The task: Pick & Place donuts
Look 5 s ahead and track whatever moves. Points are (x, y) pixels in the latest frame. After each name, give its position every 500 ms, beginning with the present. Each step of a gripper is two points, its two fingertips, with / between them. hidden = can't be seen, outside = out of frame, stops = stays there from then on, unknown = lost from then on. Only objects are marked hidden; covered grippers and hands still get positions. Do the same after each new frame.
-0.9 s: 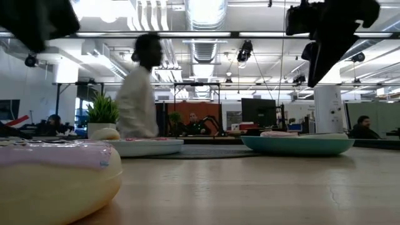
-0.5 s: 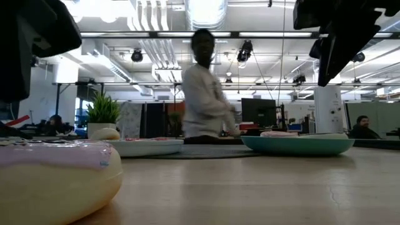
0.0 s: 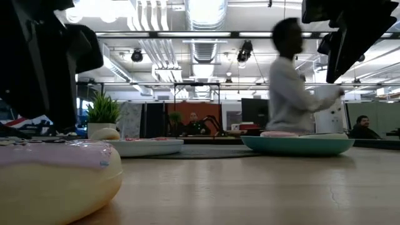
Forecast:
donut with lilac icing: (41, 182) (50, 186) (56, 168) (87, 145) (217, 106) (278, 116) (284, 132) (276, 134) (273, 134) stops
robot's left gripper: (65, 113)/(46, 106) (72, 127)/(55, 116) (60, 167)/(43, 162) (106, 152)/(106, 152) (237, 76)/(237, 76) (270, 109)/(270, 109) (257, 120)/(262, 120) (245, 39)/(249, 29) outside (138, 15)/outside (99, 37)/(89, 20)
robot's right gripper: (339, 75)/(330, 82) (336, 75)/(328, 82) (336, 76)/(329, 83) (332, 50)/(323, 60) (331, 10)/(327, 18) (329, 13)/(328, 21) (329, 18)/(330, 25) (346, 38)/(345, 44) outside (331, 23)/(331, 41) (336, 40)/(334, 55)

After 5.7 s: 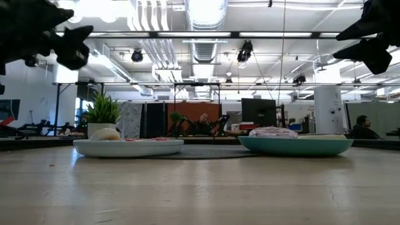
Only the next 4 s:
robot's left gripper: (88, 29)/(74, 16) (100, 58)/(93, 51) (101, 61)/(95, 55) (101, 61)/(95, 55) (101, 61)/(95, 54) (101, 65)/(95, 59) stops
robot's right gripper: (336, 40)/(334, 55) (336, 40)/(334, 55) (336, 40)/(334, 55) (330, 16)/(323, 34) (326, 20)/(312, 34) (325, 51)/(313, 61) stops

